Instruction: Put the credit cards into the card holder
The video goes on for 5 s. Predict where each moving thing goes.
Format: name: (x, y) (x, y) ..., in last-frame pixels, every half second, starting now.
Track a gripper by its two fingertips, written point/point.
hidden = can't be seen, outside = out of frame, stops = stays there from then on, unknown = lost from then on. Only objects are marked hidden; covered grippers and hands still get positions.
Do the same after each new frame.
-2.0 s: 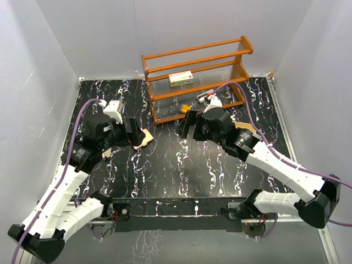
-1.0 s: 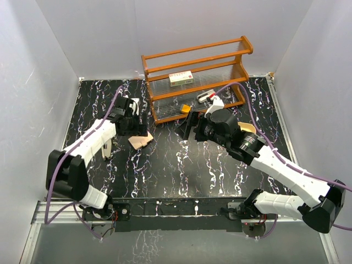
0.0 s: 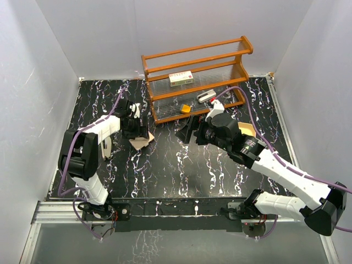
tan card holder: (141, 140) (153, 151) (155, 152) (156, 152) (158, 153) (163, 151) (178, 156) (190, 166) (186, 169) (185, 169) (180, 168)
robot's left gripper: (135, 139)/(149, 138) (147, 152)/(158, 149) (144, 151)/(150, 149) (145, 158)/(148, 157) (149, 159)/(151, 158) (158, 161)/(160, 159) (153, 155)/(161, 151) (148, 157)/(158, 153) (154, 157)/(161, 152) (162, 162)/(169, 159) (167, 165)/(175, 162)
robot's right gripper: (176, 133)/(194, 133) (174, 136)/(191, 138) (168, 147)/(176, 150) (158, 153)/(168, 157) (153, 153)/(162, 156) (164, 152)/(165, 153) (186, 155)/(188, 155) (179, 171)/(187, 169) (187, 157)/(197, 156) (189, 170)/(196, 169) (186, 167)/(187, 167)

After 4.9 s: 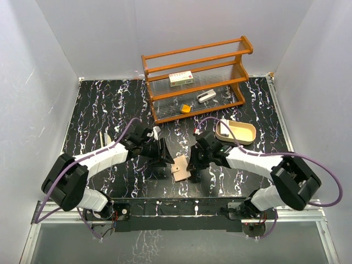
tan card holder: (180, 168) (177, 164) (178, 164) (176, 162) (178, 168) (176, 166) (177, 165) (179, 164) (179, 167) stops
robot's left gripper: (167, 165)/(174, 162) (168, 166)/(177, 163) (171, 167)/(175, 165) (166, 167)/(167, 167) (163, 163)/(164, 163) (168, 157)/(169, 157) (169, 157)/(170, 157) (160, 161)/(161, 160) (156, 164)/(157, 164) (158, 165)/(170, 162) (156, 171)/(169, 168)
robot's right gripper: (187, 169)/(189, 169) (182, 165)/(183, 165) (180, 164)/(182, 164) (180, 163)/(181, 163) (184, 166)/(191, 167) (175, 163)/(186, 164) (174, 165)/(182, 165) (185, 165)/(186, 165) (187, 166)/(192, 166) (192, 170)/(194, 170) (186, 170)/(188, 170)

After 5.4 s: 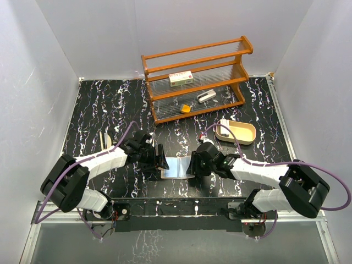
robot's left gripper: (156, 171)/(168, 168) (158, 171)/(169, 168) (156, 171)/(158, 171) (154, 168)/(162, 167) (153, 168)/(165, 166) (155, 165)/(165, 164) (158, 164)/(159, 164) stops
robot's right gripper: (187, 172)/(194, 172) (190, 170)/(192, 171) (187, 170)/(193, 170) (182, 155)/(194, 156) (198, 134)/(215, 136) (215, 125)/(235, 130) (214, 127)/(233, 131) (213, 128)/(231, 131) (214, 128)/(229, 130) (217, 126)/(228, 128) (220, 127)/(228, 128)

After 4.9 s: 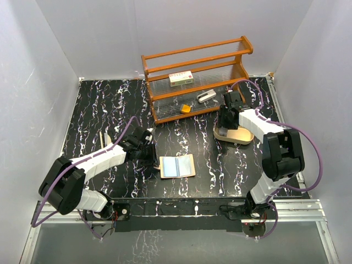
robot's right gripper: (219, 127)/(227, 128) (221, 127)/(228, 128) (219, 126)/(228, 127) (217, 125)/(230, 127) (212, 124)/(229, 127) (214, 126)/(227, 128) (217, 125)/(225, 126) (222, 125)/(225, 126) (226, 124)/(227, 124) (229, 121)/(231, 121) (223, 117)/(224, 117)

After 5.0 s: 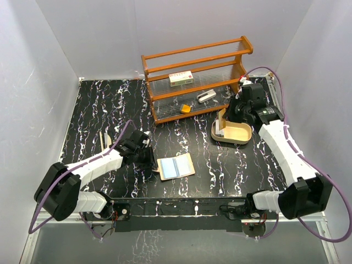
orange credit card: (222, 119) (193, 148) (178, 160) (177, 164) (178, 167) (176, 165) (176, 164) (176, 164) (175, 164) (173, 165) (174, 168)
robot's right gripper: (223, 117)/(224, 117) (194, 146)/(195, 146) (177, 157)/(178, 158) (179, 165)/(183, 165) (180, 164)/(182, 164) (179, 162)/(181, 162) (178, 162)/(179, 162) (177, 162)/(179, 162) (175, 161)/(176, 161) (176, 161)/(177, 161) (178, 165)/(179, 165)

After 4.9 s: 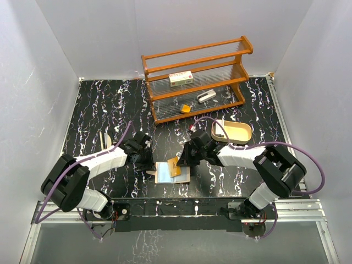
orange credit card: (174, 167) (173, 169) (172, 171) (171, 172) (170, 172) (169, 173) (167, 173) (166, 173) stops
robot's left gripper: (154, 169)/(155, 169) (154, 169)/(155, 169) (155, 171)/(156, 170) (155, 172)/(156, 172) (155, 172)/(156, 172) (155, 172)/(156, 172) (155, 172)/(156, 172) (154, 172)/(155, 172) (152, 172)/(153, 171) (148, 167)/(157, 164) (151, 165)/(161, 163)
robot's right gripper: (177, 164)/(179, 164) (177, 168)/(178, 168) (175, 168)/(177, 169) (175, 169)/(178, 170) (173, 171)/(177, 171) (170, 170)/(177, 171) (168, 171)/(173, 171) (166, 168)/(175, 168) (174, 150)/(189, 150) (199, 128)/(218, 130) (210, 124)/(229, 127)

